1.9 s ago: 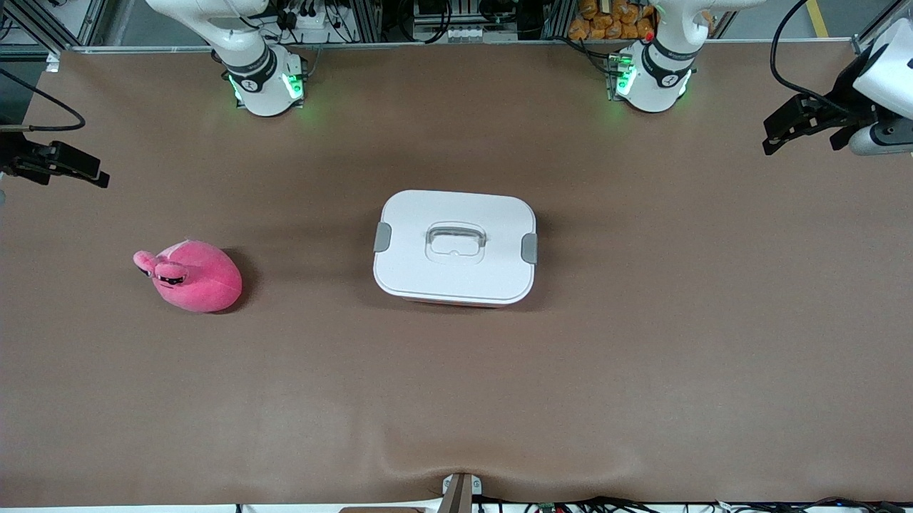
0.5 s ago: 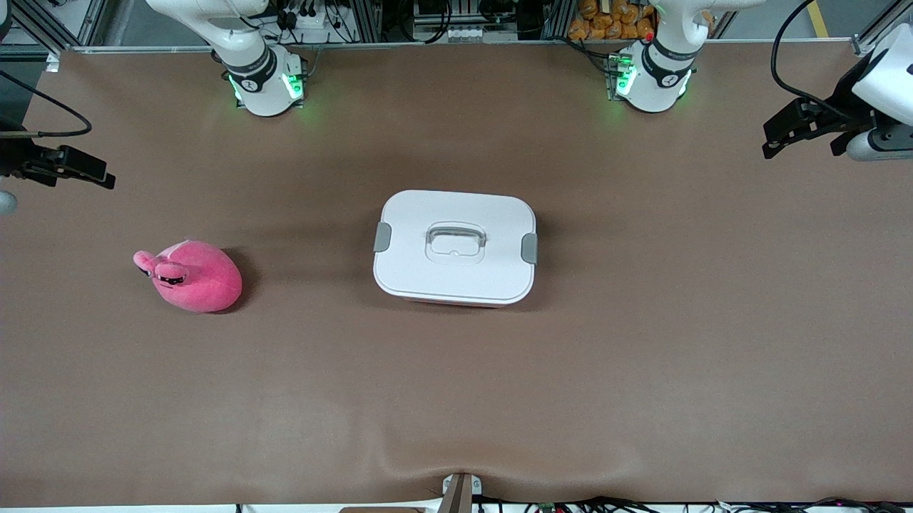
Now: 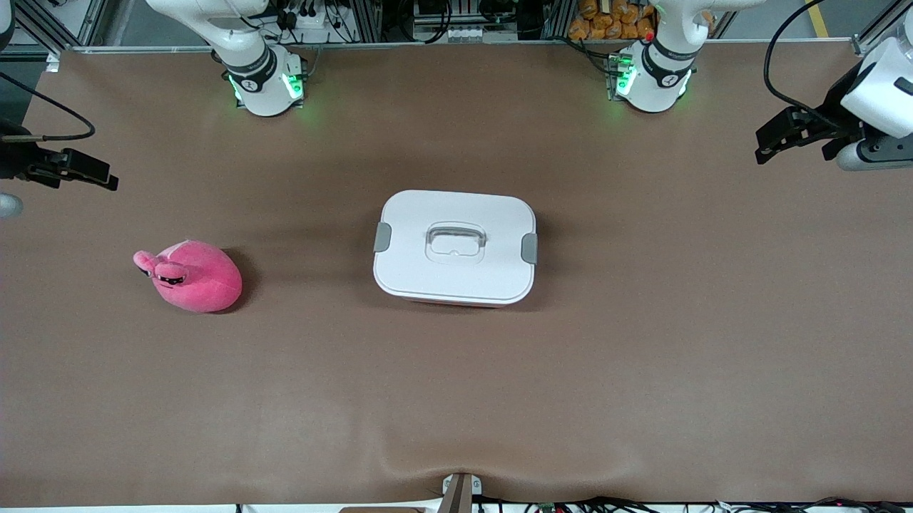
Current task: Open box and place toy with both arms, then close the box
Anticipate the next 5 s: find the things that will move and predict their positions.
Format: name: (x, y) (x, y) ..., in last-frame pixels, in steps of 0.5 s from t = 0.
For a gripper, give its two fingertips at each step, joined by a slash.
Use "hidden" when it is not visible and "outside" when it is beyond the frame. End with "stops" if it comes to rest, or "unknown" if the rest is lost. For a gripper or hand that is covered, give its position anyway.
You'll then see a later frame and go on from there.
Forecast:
robot's left gripper: (759, 160)/(820, 156) (718, 165)/(775, 156) (655, 173)/(708, 158) (608, 193)/(655, 171) (546, 218)/(583, 188) (509, 240)/(533, 204) (473, 246)/(489, 209) (457, 244)/(466, 208) (454, 240)/(460, 210) (449, 240)/(452, 216) (449, 238)/(452, 218)
robot's right gripper: (61, 182)/(114, 185) (64, 183)/(117, 184) (63, 183)/(116, 184) (60, 183)/(113, 183) (62, 184)/(115, 184) (67, 186)/(119, 186) (74, 206)/(125, 201) (96, 251)/(136, 223) (125, 283)/(151, 243) (145, 300)/(160, 258) (155, 296)/(167, 254)

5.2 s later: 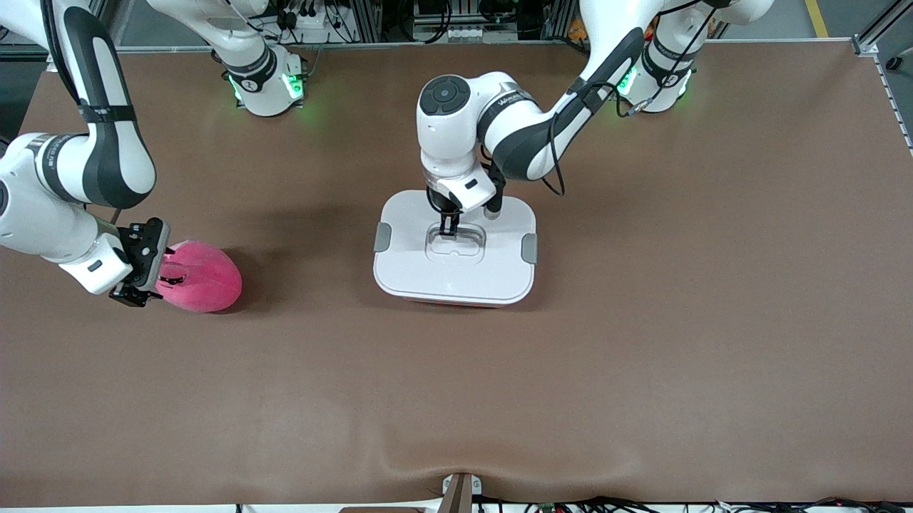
pink plush toy: (193, 276) (193, 277) (197, 285) (192, 286) (193, 282) (202, 278) (209, 274) (217, 270) (235, 261) (273, 242) (310, 223)
white box lid with grey handle: (455, 247) (455, 247) (455, 246) (454, 242) (454, 242) (453, 242) (452, 242) (451, 242) (472, 248) (533, 264) (594, 280)
robot's left gripper: (450, 238)/(452, 220) (451, 236)/(452, 224) (451, 234)/(451, 227) (450, 233)/(450, 231) (450, 233)/(450, 231) (448, 233)/(449, 230) (445, 232)/(445, 230) (439, 230)/(439, 227) (456, 233)/(456, 230) (511, 245)/(512, 242) (591, 272)/(591, 269)
robot's right gripper: (157, 295)/(168, 254) (166, 280)/(169, 268) (166, 280)/(167, 276) (154, 277)/(156, 272) (159, 269)/(162, 265) (175, 263)/(178, 258) (180, 260)/(183, 256) (181, 260)/(183, 256) (205, 253)/(208, 249) (244, 234)/(248, 231) (281, 204)/(286, 200)

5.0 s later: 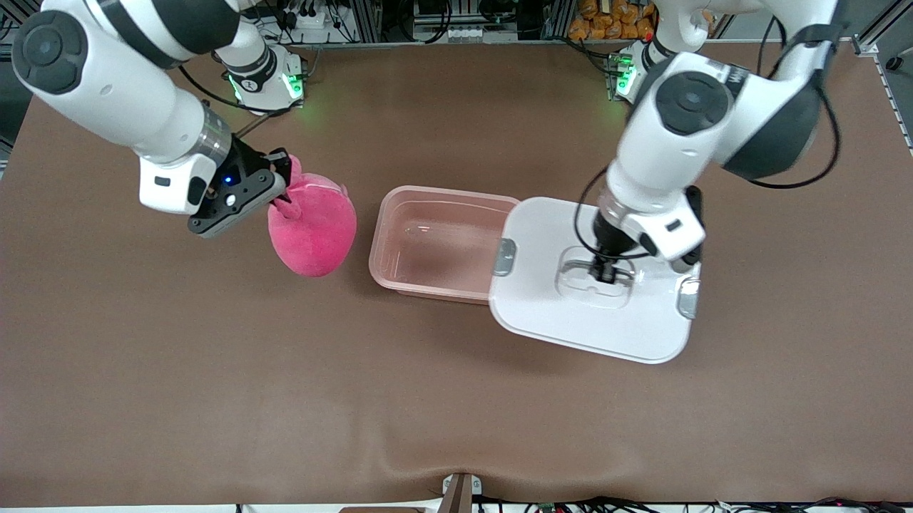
pink plush toy: (311, 222) (348, 217) (381, 216) (398, 222) (403, 224) (418, 227) (426, 235) (428, 243) (426, 250) (436, 252) (449, 251)
white box lid with grey handle: (595, 281) (651, 289) (663, 296) (649, 299) (647, 292) (644, 286) (645, 286) (646, 286) (643, 285) (636, 283) (633, 282)
robot's left gripper: (593, 273)/(593, 269) (663, 285)/(663, 281) (666, 295)/(666, 292) (651, 297)/(651, 294) (649, 290)/(649, 287) (645, 284)/(646, 281) (649, 284)/(649, 281) (649, 285)/(649, 282) (644, 283)/(644, 280) (637, 281)/(637, 278) (635, 281)/(635, 278)
robot's right gripper: (282, 203)/(287, 200) (332, 198)/(337, 195) (362, 204)/(367, 202) (385, 204)/(390, 202) (390, 202)/(395, 200) (409, 205)/(414, 203) (416, 212)/(421, 210) (422, 217)/(427, 216) (419, 232)/(423, 231) (436, 234)/(440, 233) (465, 248)/(470, 247)

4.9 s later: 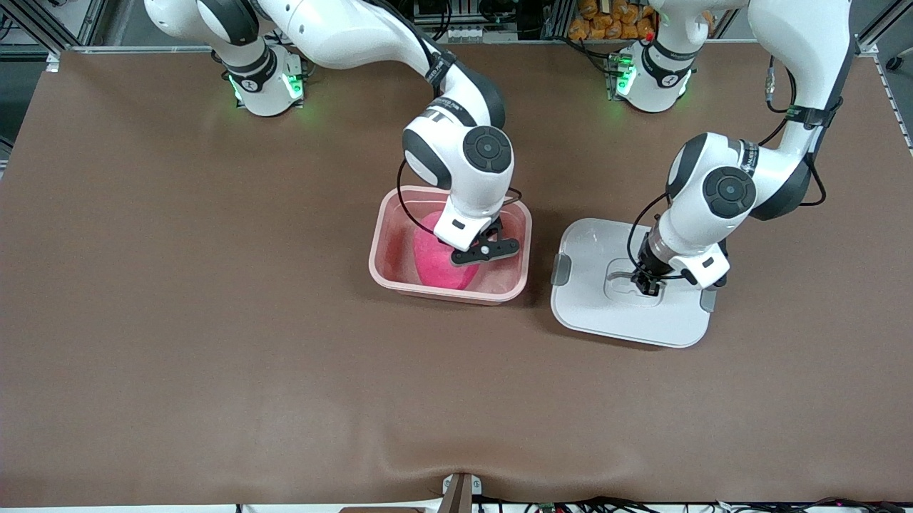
white box lid with grey handle: (633, 282) (633, 282) (633, 282) (634, 282) (635, 282) (614, 269) (576, 257) (537, 247) (507, 246) (478, 244) (462, 244)
robot's left gripper: (635, 281)/(635, 278) (635, 281)/(635, 278) (634, 280)/(634, 278) (634, 282)/(635, 279) (637, 280)/(637, 277) (617, 266)/(617, 263) (575, 252)/(576, 249) (528, 238)/(529, 235) (488, 232)/(489, 229) (467, 232)/(467, 230) (459, 233)/(459, 231)
robot's right gripper: (463, 246)/(467, 245) (480, 252)/(485, 251) (485, 254)/(492, 253) (466, 260)/(500, 259) (439, 250)/(485, 250) (343, 255)/(394, 248) (213, 257)/(266, 243) (134, 231)/(186, 215) (84, 216)/(137, 200) (52, 175)/(111, 165) (38, 163)/(97, 156)

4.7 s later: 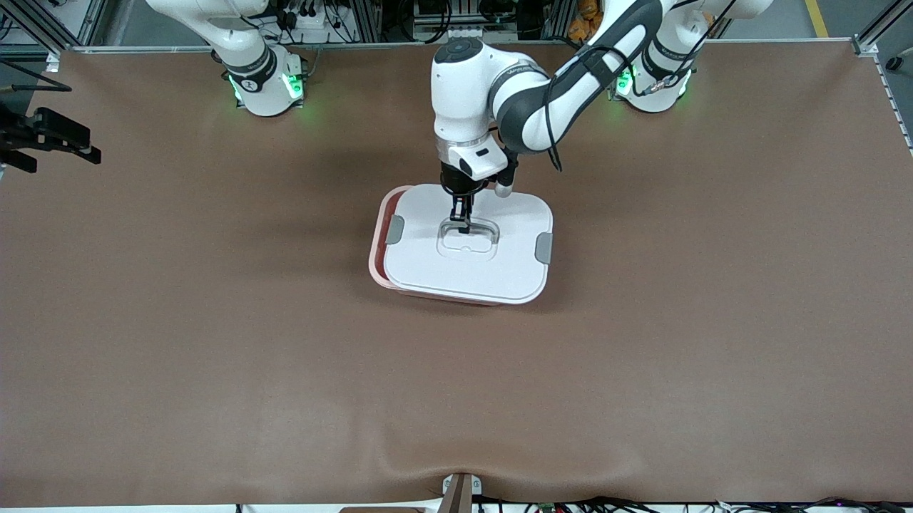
robot's right gripper: (39, 167)/(99, 159) (40, 162)/(99, 157) (47, 163)/(105, 158) (50, 173)/(108, 168) (47, 186)/(105, 181) (33, 184)/(92, 181) stops

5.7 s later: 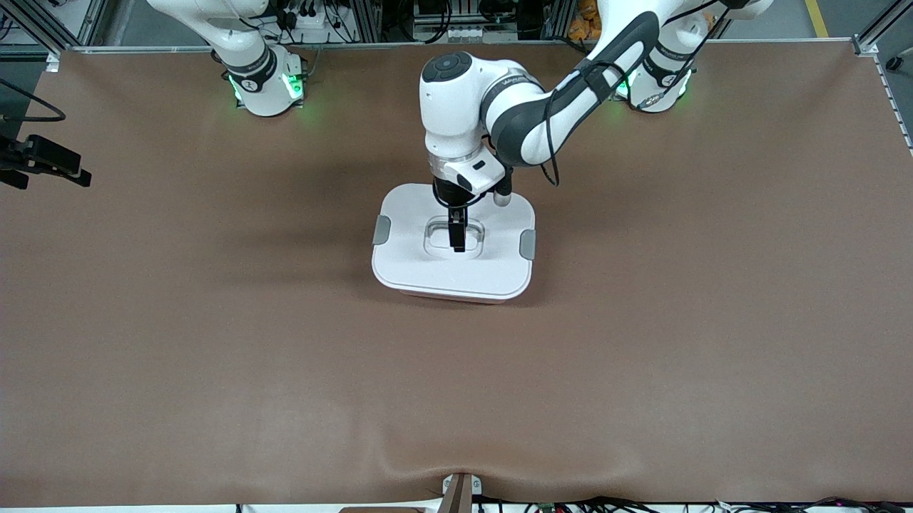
robot's left gripper: (459, 250)/(460, 216) (474, 245)/(472, 209) (525, 250)/(532, 209) (574, 251)/(596, 209) (612, 252)/(645, 215) (648, 252)/(690, 222) (680, 238)/(728, 214) (726, 207)/(782, 190) (750, 179)/(810, 164) (767, 151)/(823, 142) (757, 141)/(815, 135)

